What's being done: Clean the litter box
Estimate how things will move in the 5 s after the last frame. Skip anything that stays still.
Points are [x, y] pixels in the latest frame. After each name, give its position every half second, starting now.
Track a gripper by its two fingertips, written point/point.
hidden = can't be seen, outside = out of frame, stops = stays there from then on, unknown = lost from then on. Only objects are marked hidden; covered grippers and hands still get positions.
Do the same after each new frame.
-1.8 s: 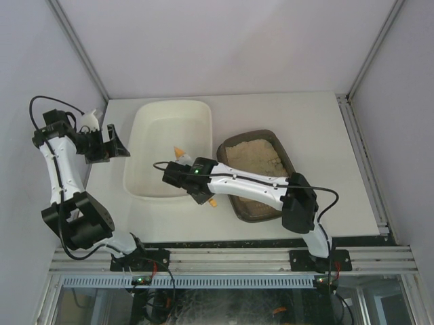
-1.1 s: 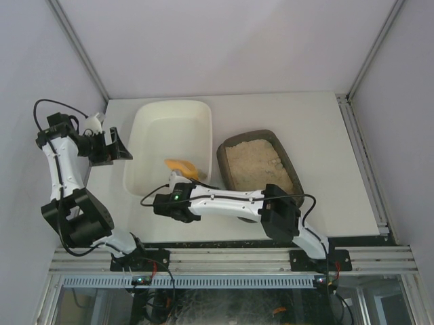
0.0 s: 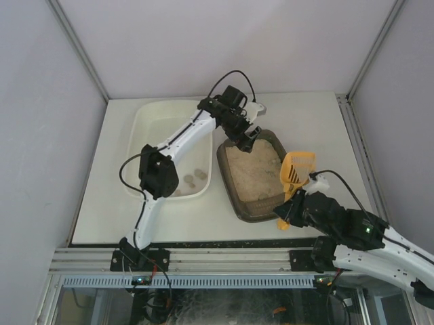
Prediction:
yellow slotted litter scoop: [295, 179] [309, 180] [306, 180] [293, 178] [271, 183] [271, 184] [274, 195] [276, 196] [278, 187] [275, 183] [268, 183]
dark litter box with sand: [260, 176] [260, 176] [262, 171] [260, 176] [257, 193] [265, 194] stops
grey-green litter clump: [277, 162] [277, 162] [274, 155] [261, 155] [253, 170] [259, 171] [265, 173] [265, 173] [265, 173] [263, 174] [258, 174]
cluster of grey-green litter clumps: [274, 165] [274, 165] [273, 156] [258, 155] [250, 169] [256, 170] [258, 170] [259, 170] [259, 170] [257, 170] [254, 170]
robot's left gripper: [238, 137]/[250, 151] [229, 130]/[241, 141] [235, 141]/[235, 142] [221, 161]/[223, 161] [218, 185]/[220, 185] [223, 185]/[225, 185] [227, 171]/[250, 172] [235, 139]/[248, 146] [243, 153]/[254, 157] [244, 154]/[254, 159] [241, 156]/[251, 161]
robot's right gripper: [275, 210]/[276, 211] [285, 208]/[286, 209] [285, 208]/[286, 209] [278, 205]/[279, 206] [257, 210]/[258, 211] [259, 208]/[260, 209] [261, 217]/[263, 219] [262, 214]/[264, 215] [265, 198]/[266, 200] [261, 200]/[263, 202] [254, 199]/[255, 201]

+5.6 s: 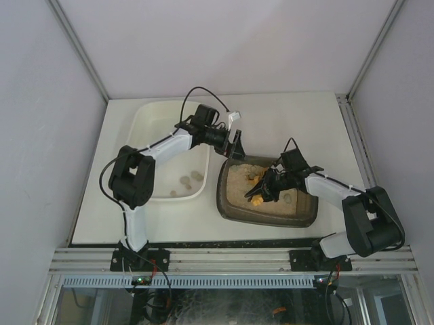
yellow slotted litter scoop: [258, 183] [264, 187] [270, 192] [274, 188] [276, 187] [277, 187] [278, 187] [264, 176] [218, 164] [194, 169] [196, 175]
grey-green litter clump: [253, 175] [257, 180] [261, 185] [265, 177] [266, 177] [268, 179] [269, 180] [258, 174] [212, 167] hidden hidden
robot's left gripper: [237, 156]/[248, 161] [228, 160]/[240, 165] [205, 159]/[217, 170] [186, 169]/[199, 184] [184, 169]/[198, 183] [184, 168]/[198, 182] [177, 164]/[193, 178] [143, 143]/[163, 150] [114, 138]/[136, 137] [109, 146]/[130, 141] [112, 147]/[132, 142]
robot's right gripper: [246, 197]/[247, 199] [255, 201]/[256, 202] [260, 217]/[261, 219] [264, 219]/[265, 219] [263, 219]/[264, 220] [265, 216]/[266, 216] [264, 215]/[265, 216] [259, 213]/[260, 214] [216, 194]/[217, 194] [207, 200]/[208, 199] [223, 197]/[224, 196]

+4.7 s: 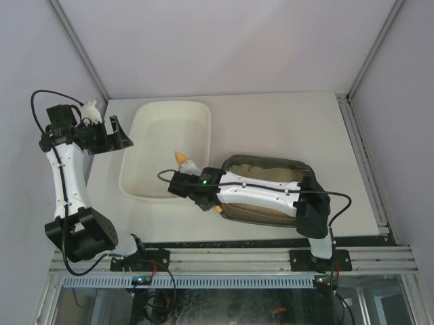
yellow slotted litter scoop: [194, 175] [197, 175] [229, 181] [262, 187] [264, 187] [258, 185] [252, 183] [246, 183] [240, 182] [239, 183] [248, 185]
cluster of grey-green litter clumps: [248, 169] [248, 169] [248, 169] [248, 169] [247, 169] [246, 169] [244, 169] [238, 170] [232, 170] [230, 171] [239, 175]
robot's left gripper: [112, 147]/[132, 143] [113, 148]/[133, 143] [143, 127]/[163, 128] [209, 143]/[230, 144] [214, 155]/[235, 151] [218, 158]/[237, 153] stops
robot's right gripper: [212, 200]/[213, 199] [224, 194]/[225, 192] [247, 189]/[249, 188] [265, 213]/[267, 214] [262, 219]/[264, 220] [249, 209]/[251, 210] [247, 206]/[249, 207] [242, 204]/[243, 205] [233, 205]/[234, 206] [234, 206]/[235, 207] [242, 209]/[243, 210]

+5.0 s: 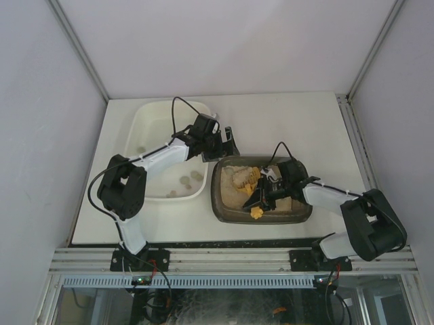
yellow slotted litter scoop: [248, 186] [245, 186] [239, 182] [237, 181] [240, 180] [243, 181] [245, 183] [244, 184] [246, 189] [247, 195] [254, 199]
dark litter box with sand: [261, 190] [261, 190] [261, 190] [260, 190] [260, 190] [261, 190] [262, 191] [261, 192] [261, 196] [260, 200] [262, 205]
cluster of grey-green litter clumps: [239, 175] [234, 175] [231, 172] [230, 169] [235, 167] [239, 168] [241, 170] [240, 174] [240, 180] [242, 187] [249, 192]
robot's right gripper: [243, 209]/[244, 210] [239, 209]/[240, 210] [231, 202]/[231, 204] [229, 200]/[229, 201] [231, 202]/[231, 203] [234, 205]/[234, 206] [238, 210]/[238, 211] [240, 213]/[241, 214] [243, 218]/[244, 219] [246, 223]/[247, 224] [252, 228]/[253, 228]

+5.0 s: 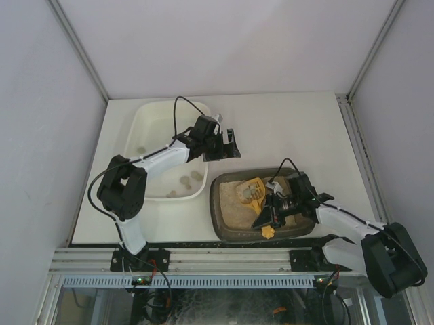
yellow slotted litter scoop: [255, 200] [258, 201] [261, 201] [263, 202] [268, 201] [267, 198] [266, 197] [267, 195] [262, 201] stops
cluster of grey-green litter clumps: [250, 192] [254, 193] [257, 193] [258, 193] [263, 189] [263, 186] [262, 186] [263, 188] [255, 196] stops
robot's left gripper: [221, 159]/[240, 156] [221, 159]/[240, 156] [221, 159]/[240, 156] [215, 156]/[234, 158] [181, 149]/[203, 159] [153, 161]/[178, 171] [155, 166]/[177, 178] [156, 168]/[178, 181] [153, 168]/[175, 179] [150, 167]/[173, 178] [150, 169]/[172, 179]
robot's right gripper: [252, 228]/[253, 229] [256, 230]/[257, 230] [258, 231]/[259, 231] [260, 233]/[261, 234] [260, 235]/[261, 235] [255, 229]/[256, 229] [255, 228]/[255, 228] [255, 230]/[255, 230] [255, 229]/[256, 229] [252, 233]/[252, 233] [251, 230]/[252, 230]

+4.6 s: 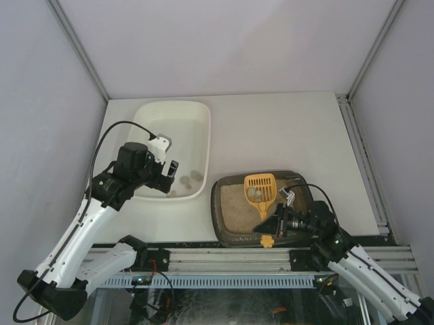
yellow slotted litter scoop: [262, 200] [258, 200] [252, 188] [230, 181] [203, 174] [187, 176] [196, 173] [226, 171] [283, 172] [326, 174] [332, 174]
cluster of grey-green litter clumps: [254, 194] [253, 195] [248, 185] [225, 180] [199, 175] hidden hidden hidden hidden [194, 180] [194, 180]
robot's left gripper: [150, 168]/[173, 178] [150, 169]/[172, 179] [133, 162]/[155, 165] [119, 157]/[142, 156] [117, 158]/[140, 157] [118, 162]/[139, 159] [122, 164]/[141, 160] [135, 150]/[155, 154] [211, 149]/[223, 165] [236, 169]/[245, 187] [244, 164]/[254, 181]
robot's right gripper: [252, 231]/[253, 231] [251, 232]/[251, 232] [245, 224]/[246, 224] [234, 219]/[235, 218] [210, 207]/[211, 206] [202, 203]/[203, 201] [216, 194]/[217, 192] [239, 183]/[241, 182] [282, 194]/[284, 195] [296, 197]/[298, 198] [305, 198]/[307, 199]

